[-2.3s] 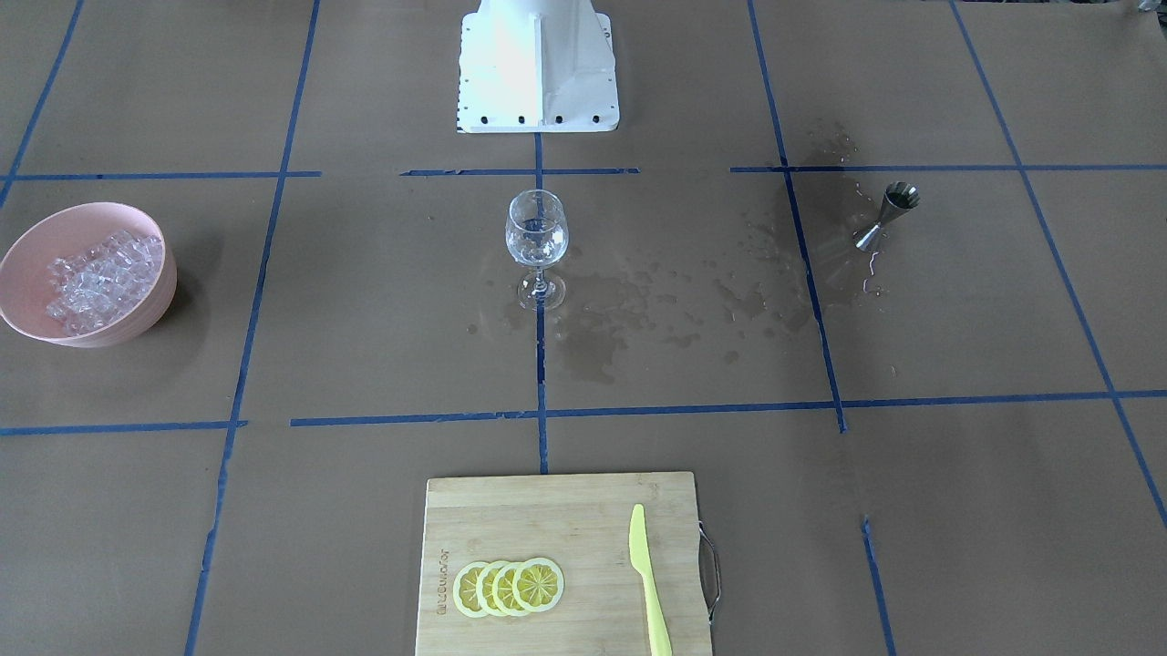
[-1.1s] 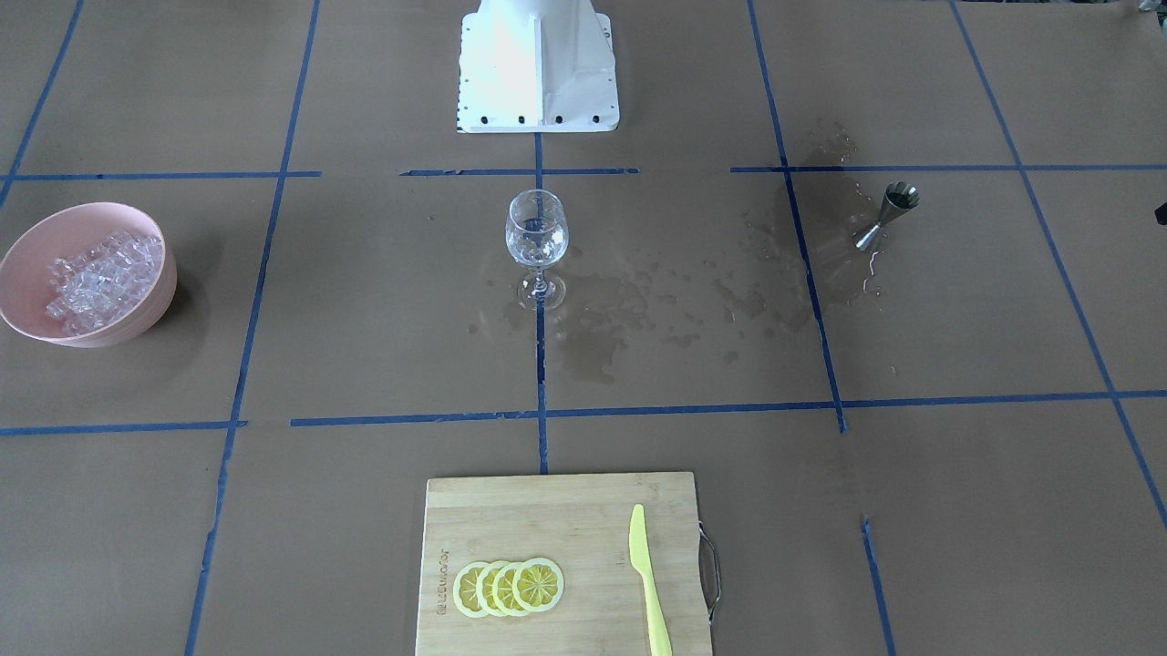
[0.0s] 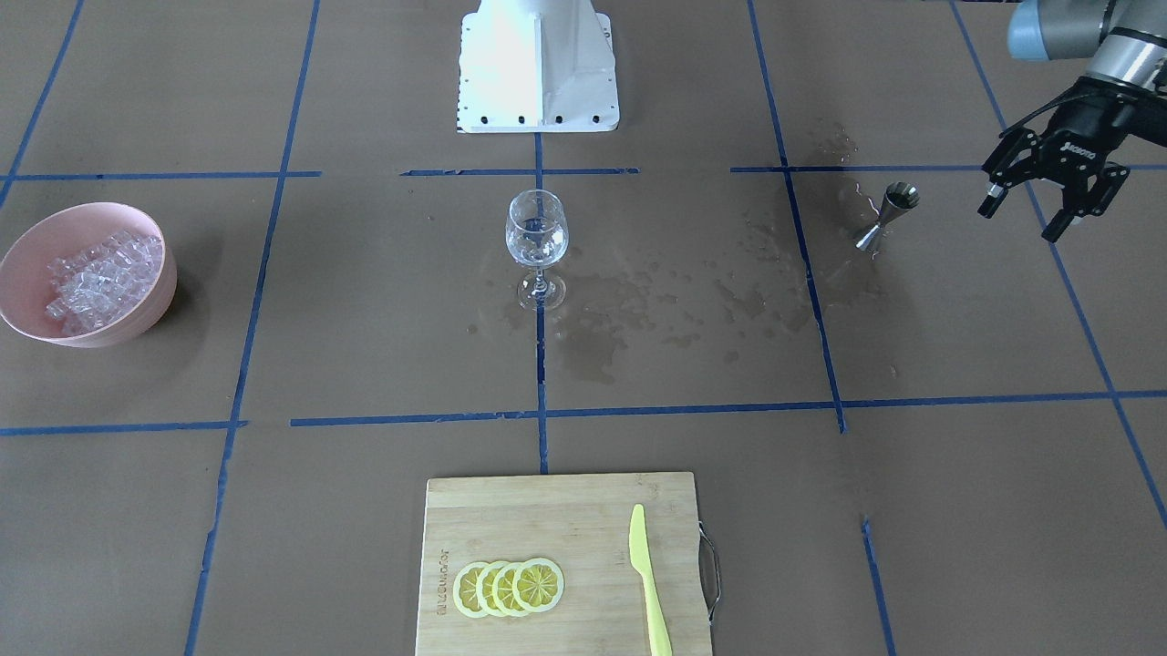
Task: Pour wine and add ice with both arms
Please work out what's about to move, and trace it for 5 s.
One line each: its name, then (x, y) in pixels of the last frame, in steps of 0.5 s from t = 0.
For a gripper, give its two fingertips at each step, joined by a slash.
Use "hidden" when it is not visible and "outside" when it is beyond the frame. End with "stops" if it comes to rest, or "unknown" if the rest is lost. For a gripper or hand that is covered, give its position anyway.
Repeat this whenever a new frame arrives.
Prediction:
robot's left gripper: (1038, 242)/(977, 222) (993, 231)/(933, 213) (968, 214)/(902, 199) (956, 206)/(890, 194) (938, 205)/(875, 193) (925, 215)/(865, 203) (927, 228)/(867, 219) (920, 236)/(860, 230) (916, 241)/(861, 236) (904, 242)/(861, 238) (893, 241)/(859, 237)

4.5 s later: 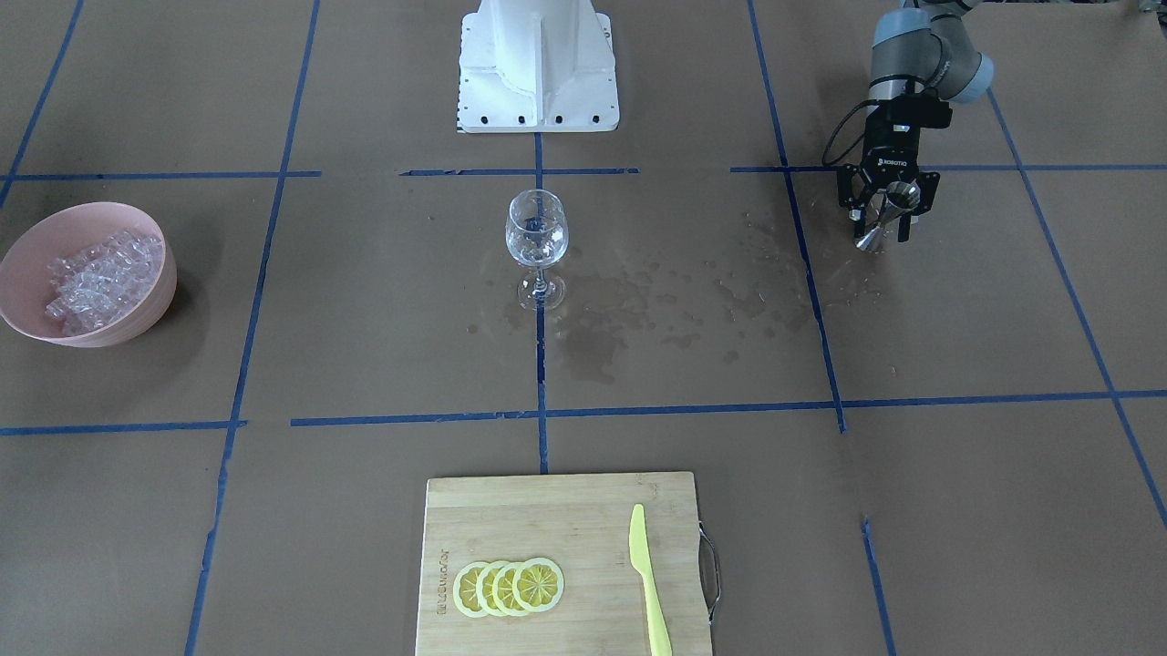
steel jigger: (886, 215) (886, 215) (886, 215) (886, 215) (886, 215) (884, 213) (869, 205) (854, 196) (787, 185) (716, 173) (668, 177)
robot's left gripper: (903, 242)/(860, 237) (892, 241)/(859, 237) (896, 239)/(867, 235) (905, 238)/(873, 235) (896, 237)/(871, 234) (885, 235)/(871, 232) (875, 222)/(861, 220) (848, 215)/(833, 212) (769, 203)/(753, 200) (709, 191)/(692, 188) (673, 198)/(656, 195)
robot's right gripper: outside outside outside outside outside outside outside outside outside outside (46, 255)/outside

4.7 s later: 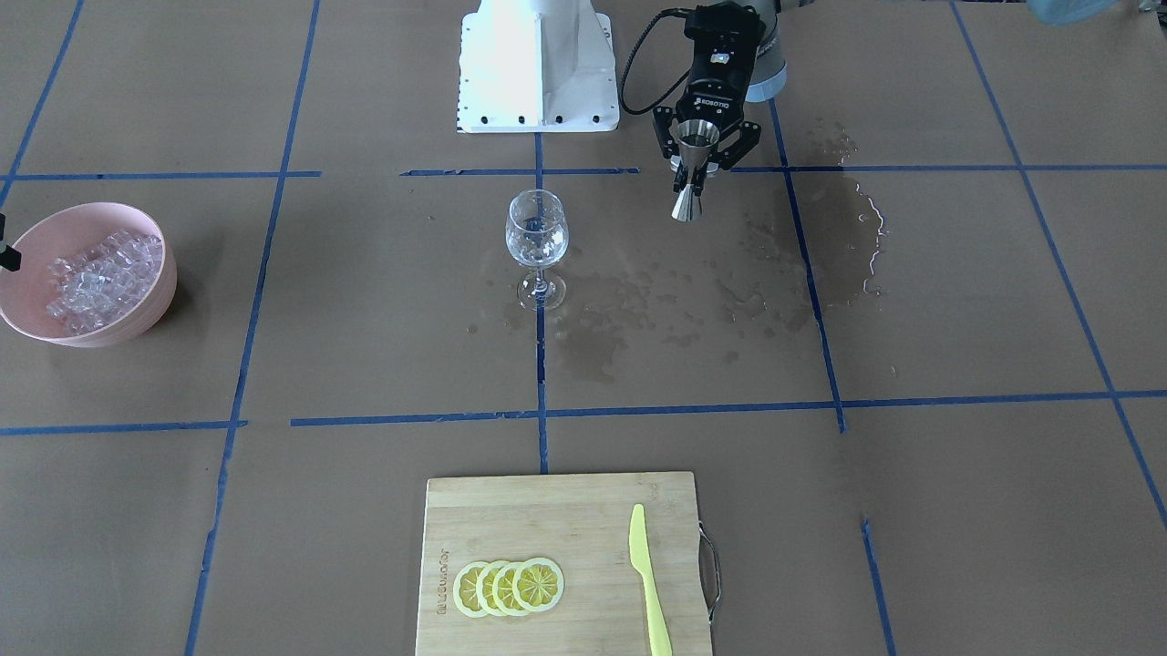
steel jigger: (691, 169) (656, 182) (620, 194) (607, 202) (602, 208) (596, 214) (591, 216) (607, 211) (643, 203) (696, 200) (811, 213)
robot's left gripper: (698, 192)/(681, 189) (657, 205)/(640, 202) (622, 219)/(607, 219) (603, 228)/(591, 230) (595, 231)/(587, 235) (598, 233)/(594, 238) (600, 233)/(599, 239) (594, 226)/(597, 233) (617, 212)/(614, 220) (762, 222)/(746, 227) (900, 235)/(882, 235)
robot's right gripper: (12, 264)/outside (55, 252)/outside (59, 249)/outside (60, 249)/outside (60, 249)/outside (60, 249)/outside (60, 253)/outside (55, 272)/outside (59, 281)/outside (115, 278)/(43, 299) (117, 277)/(45, 297)

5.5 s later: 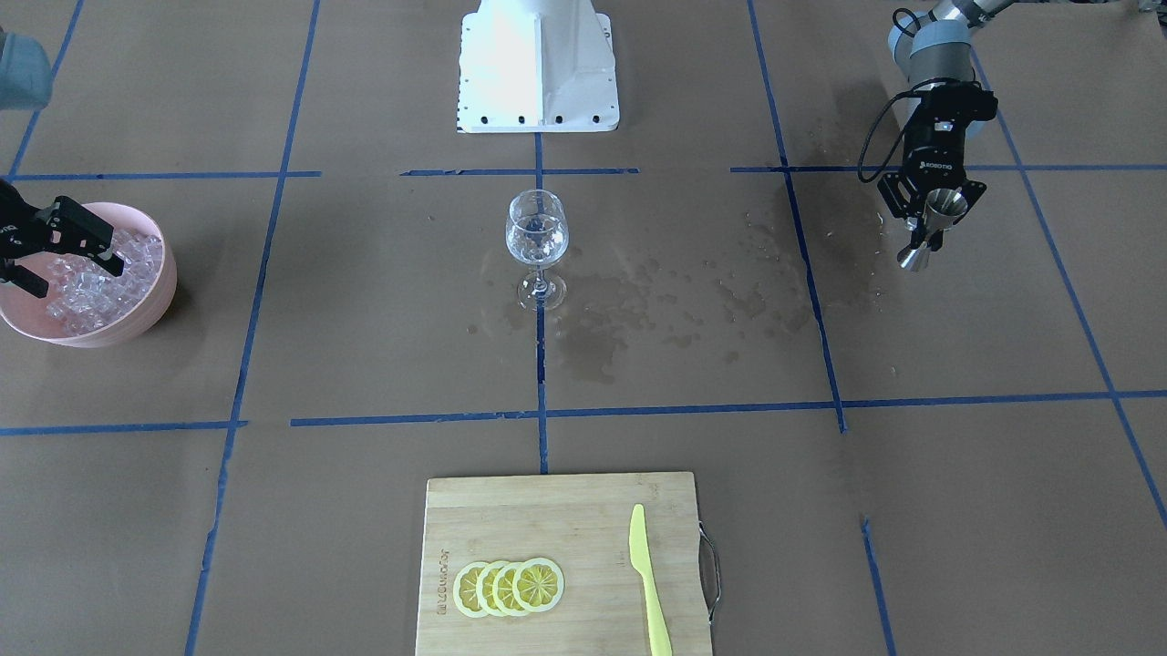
steel jigger: (930, 228) (911, 224) (893, 221) (874, 217) stops
robot's left gripper: (936, 249)/(920, 247) (892, 240)/(877, 237) (880, 239)/(866, 235) (872, 236)/(858, 233) (870, 236)/(856, 232) (875, 236)/(847, 228) (897, 223)/(841, 203) (935, 193)/(882, 166) (1010, 190)/(955, 162) (1102, 252)/(1035, 225) (1146, 271)/(1076, 242)
robot's right gripper: (117, 273)/(44, 294) (117, 271)/(44, 292) (118, 270)/(45, 291) (118, 269)/(45, 290) (119, 267)/(46, 289) (119, 267)/(46, 288) (117, 266)/(44, 287) (116, 265)/(43, 286) (97, 271)/(22, 288) (105, 267)/(33, 279) (127, 271)/(60, 277)

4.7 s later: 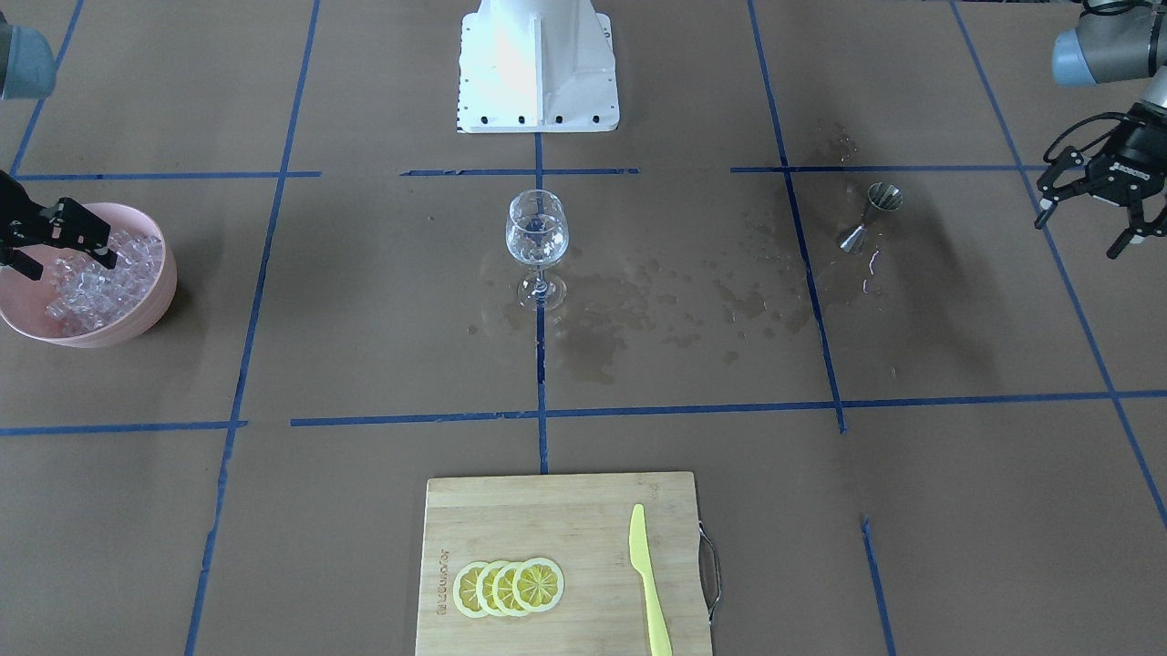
clear ice cube: (100, 273) (100, 273) (100, 273) (100, 273) (200, 259) (312, 244) (413, 219) (492, 178) (519, 178) (528, 198) (533, 223)
robot's left gripper: (1123, 263)/(1054, 235) (1152, 273)/(1081, 243) (1155, 274)/(1085, 243) outside/(1118, 238) outside/(1128, 233) outside/(1111, 234) outside outside stops
robot's right gripper: (120, 267)/(50, 276) (124, 275)/(58, 280) (108, 285)/(67, 287) (107, 280)/(88, 282) (146, 285)/(126, 288) (296, 262)/(276, 265) (445, 216)/(426, 219) (514, 178)/(494, 181) (538, 179)/(519, 181) (546, 184)/(525, 186) (556, 178)/(487, 184)

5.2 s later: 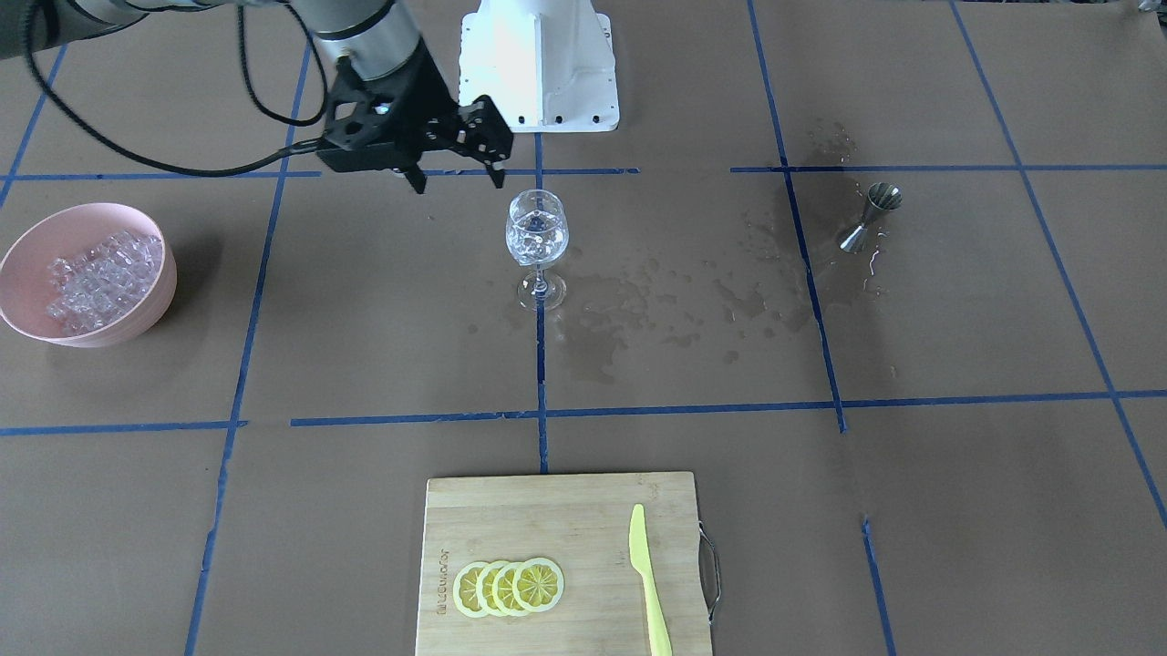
robot's right gripper: (498, 186)/(426, 192) (246, 241)/(166, 254) outside outside outside outside outside outside outside outside outside

